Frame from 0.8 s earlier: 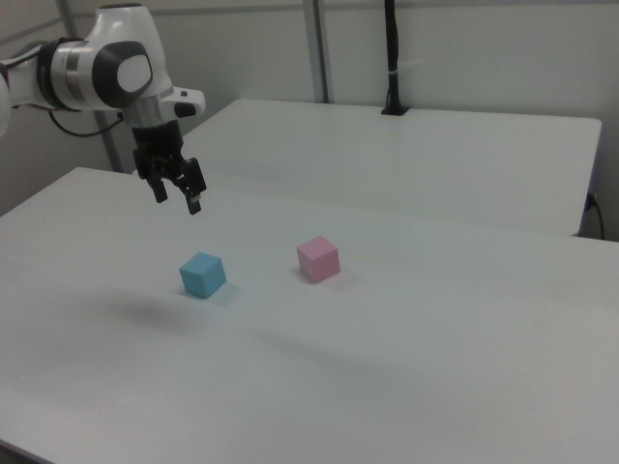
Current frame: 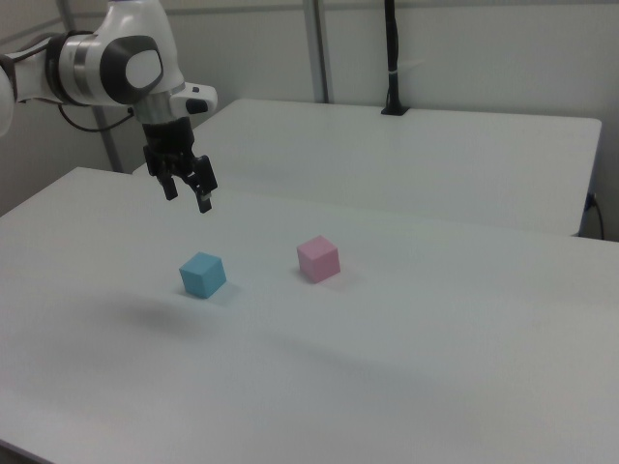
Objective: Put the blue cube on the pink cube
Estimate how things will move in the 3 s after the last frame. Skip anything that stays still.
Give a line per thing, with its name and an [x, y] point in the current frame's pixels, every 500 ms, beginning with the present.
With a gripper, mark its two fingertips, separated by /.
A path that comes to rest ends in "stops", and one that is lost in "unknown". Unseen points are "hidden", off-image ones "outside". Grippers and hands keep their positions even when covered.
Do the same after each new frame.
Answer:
blue cube: [203, 276] [203, 276] [203, 276] [214, 266] [234, 249] [266, 244] [298, 238]
gripper: [204, 211]/[173, 199] [221, 240]/[188, 230] [220, 261]/[189, 251] [211, 281]/[186, 275] [238, 256]/[219, 250] [292, 238]/[272, 231] [315, 235]/[294, 229]

